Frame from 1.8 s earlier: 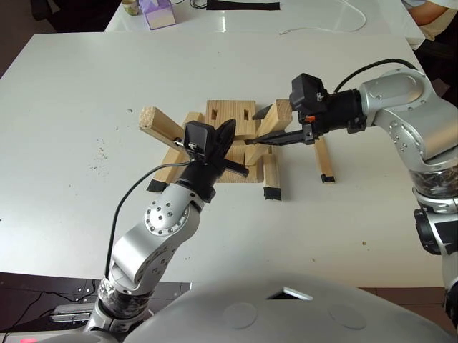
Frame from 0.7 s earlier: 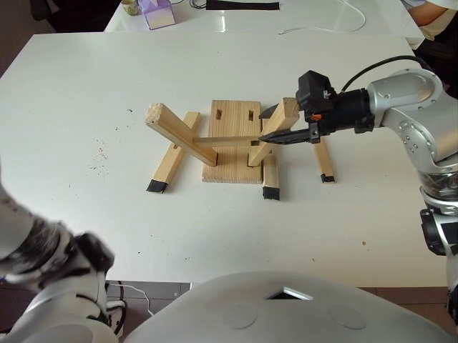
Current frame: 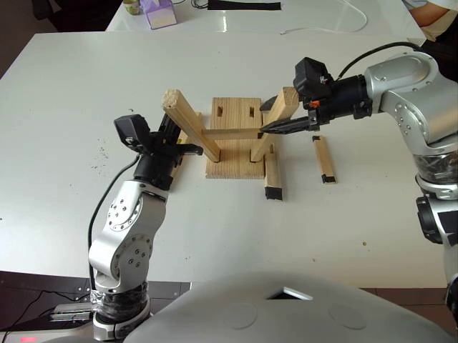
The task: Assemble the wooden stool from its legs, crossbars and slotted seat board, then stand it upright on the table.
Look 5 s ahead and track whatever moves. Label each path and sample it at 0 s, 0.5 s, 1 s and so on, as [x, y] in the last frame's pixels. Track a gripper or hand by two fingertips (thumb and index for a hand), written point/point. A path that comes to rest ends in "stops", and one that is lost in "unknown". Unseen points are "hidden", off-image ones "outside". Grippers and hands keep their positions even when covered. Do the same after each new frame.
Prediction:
partly assembled wooden stool: [234, 133] [238, 135] [242, 136] [243, 136] [243, 136] [245, 136] [250, 133] [245, 131] [240, 129] stops
slotted wooden leg with black tip: [271, 157] [278, 156] [284, 155] stops
left gripper: [172, 111]/[177, 112] [158, 113]/[163, 114] [144, 115]/[148, 116] [143, 130]/[147, 131] [140, 141]/[144, 142] [134, 125]/[138, 126] [192, 112]/[197, 114] outside outside [199, 28]/[204, 29] outside
right gripper: [260, 129]/[260, 109] [297, 102]/[301, 74] [335, 75]/[342, 38] [337, 86]/[346, 65] [336, 104]/[347, 102] [349, 115]/[354, 115] [303, 107]/[307, 105] [285, 62]/[291, 61] [268, 18]/[274, 17] [246, 30]/[250, 28] outside

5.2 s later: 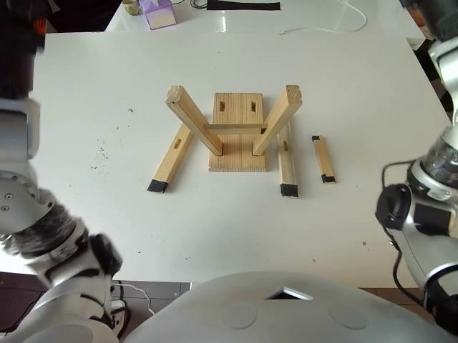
partly assembled wooden stool: [236, 128] [239, 128] [220, 136] [222, 141] [226, 142] [225, 132] [219, 124] [222, 124] [228, 125] [237, 126] [239, 126]
slotted wooden leg with black tip: [286, 155] [286, 155] [285, 155] [289, 159] [293, 161] [298, 168] [301, 176] stops
short wooden crossbar with black ends: [323, 159] [323, 159] [323, 159] [329, 164] [333, 168] [334, 174] [336, 179] stops
left gripper: outside [200, 171]/[203, 174] [202, 155]/[205, 157] [200, 179]/[202, 181] [204, 190]/[207, 192] [202, 173]/[205, 176] [196, 164]/[199, 167] [215, 177]/[217, 180] [210, 157]/[213, 159] [203, 144]/[206, 147] [181, 127]/[185, 129]
right gripper: outside [274, 99]/[276, 95] [251, 149]/[252, 146] [270, 131]/[272, 128] [285, 123]/[286, 121] [289, 138]/[290, 135] [283, 139]/[285, 136] [273, 119]/[274, 116] [272, 145]/[274, 142] [273, 157]/[274, 154] [296, 134]/[299, 130]

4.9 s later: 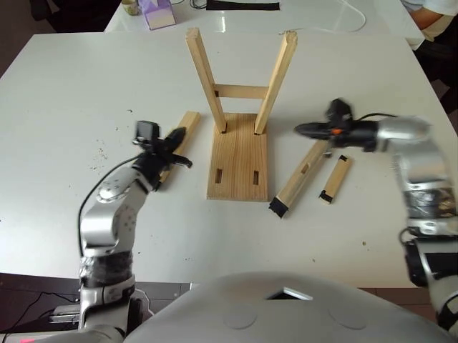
short wooden crossbar with black ends: [336, 179] [336, 179] [336, 179] [336, 179] [341, 176] [341, 176] [344, 175] [347, 174] stops
left gripper: [182, 126]/[186, 129] [177, 128]/[180, 130] [171, 130]/[174, 131] [166, 131]/[170, 132] [167, 135]/[170, 136] [167, 132]/[170, 133] [167, 134]/[171, 135] stops
right gripper: [294, 130]/[296, 127] [303, 149]/[310, 142] [311, 169]/[325, 157] [321, 182]/[341, 167] [339, 171]/[359, 156] [317, 166]/[334, 147] [325, 170]/[342, 152] [334, 174]/[349, 156] [342, 178]/[357, 160] [332, 177]/[358, 165] [339, 187]/[362, 179]
human hand on the right: outside outside outside outside outside outside outside outside [423, 59]/[419, 66] [423, 63]/[419, 69] [427, 69]/[420, 70]

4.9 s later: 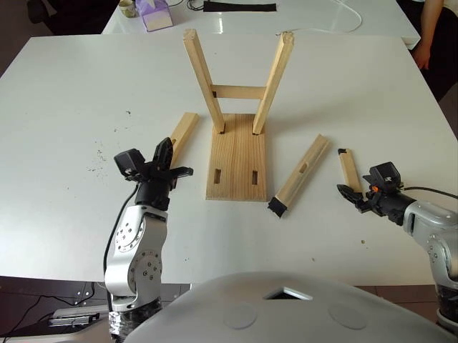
short wooden crossbar with black ends: [351, 174] [351, 174] hidden hidden hidden hidden hidden [257, 78] [250, 87] [162, 139] [162, 128]
left gripper: [166, 137]/[170, 138] [165, 136]/[169, 136] [170, 91]/[180, 91] [174, 45]/[191, 45] [179, 0]/[202, 0] [209, 14]/[226, 18] [239, 28]/[250, 36] [254, 42]/[261, 52] [245, 54]/[253, 66] [165, 123]/[171, 136] [166, 112]/[171, 125]
right gripper: [337, 186]/[362, 177] [348, 191]/[362, 186] [330, 127]/[343, 124] [312, 64]/[323, 62] [293, 0]/[304, 0] [294, 44]/[299, 37] [294, 88]/[295, 74] [294, 116]/[291, 97] [293, 119]/[288, 100] [301, 103]/[308, 81] [294, 105]/[302, 84]
human hand on the right: [428, 69]/[420, 70] [425, 69]/[420, 72] outside outside outside outside outside [432, 68]/[426, 70] [432, 69]/[425, 71] [432, 69]/[425, 71] [441, 61]/[433, 65]

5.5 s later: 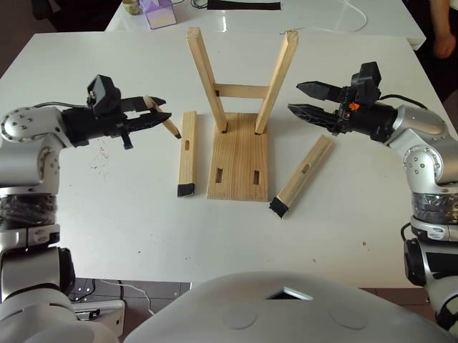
slotted wooden leg with black tip: [188, 154] [188, 154] [188, 154] [188, 154] [189, 160] [191, 167] [193, 169] [193, 162] [192, 152] stops
short wooden crossbar with black ends: [162, 118] [167, 123] [171, 128] [175, 134] [178, 139] [180, 145] [182, 148] [182, 141] [180, 130] stops
left gripper: [166, 101]/[172, 114] [171, 108]/[176, 121] [176, 114]/[180, 127] [181, 120]/[185, 133] [184, 126]/[187, 139] [186, 132]/[188, 145] [188, 135]/[191, 148] [189, 131]/[192, 145] [175, 123]/[180, 138] [154, 96]/[166, 107] [149, 62]/[169, 60]
right gripper: [288, 106]/[296, 86] [285, 107]/[293, 87] [283, 108]/[291, 88] [281, 109]/[288, 89] [278, 114]/[286, 94] [276, 118]/[284, 99] [274, 122]/[282, 105] [273, 119]/[282, 102] [275, 116]/[286, 103] [281, 120]/[294, 110] [281, 118]/[294, 108]
human hand on the right: [450, 52]/[442, 58] outside outside outside outside outside [441, 74]/[432, 79] outside [455, 61]/[446, 65] [454, 61]/[445, 65] outside

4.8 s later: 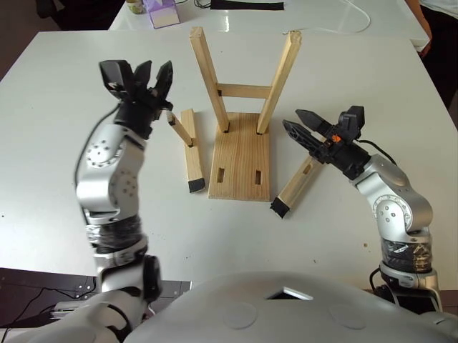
slotted wooden leg with black tip: [192, 151] [192, 151] [192, 149] [192, 148] [191, 146] [193, 148] [211, 103] [233, 48] [258, 22] [274, 34] [271, 42]
short wooden crossbar with black ends: [180, 129] [180, 129] [180, 128] [180, 126] [180, 125] [183, 125] hidden hidden hidden [223, 3] [208, 9]
left gripper: [151, 61]/[171, 61] [146, 64]/[165, 59] [159, 99]/[178, 95] [173, 135]/[191, 131] [186, 170]/[203, 168] [181, 174]/[198, 175] [192, 136]/[211, 144] [208, 88]/[228, 104] [221, 70]/[241, 93] [229, 84]/[247, 108] [233, 82]/[252, 109]
right gripper: [283, 121]/[296, 111] [278, 115]/[291, 105] [276, 118]/[289, 108] [275, 120]/[287, 110] [273, 123]/[285, 113] [271, 121]/[285, 113] [286, 80]/[300, 75] [306, 30]/[318, 28] [318, 0]/[329, 0] [304, 0]/[311, 0] [296, 0]/[301, 0]
human hand on the right: outside [447, 59]/[439, 61] [447, 65]/[438, 68] [446, 71]/[437, 75] [445, 77]/[436, 81] outside outside outside [430, 63]/[422, 65] outside outside

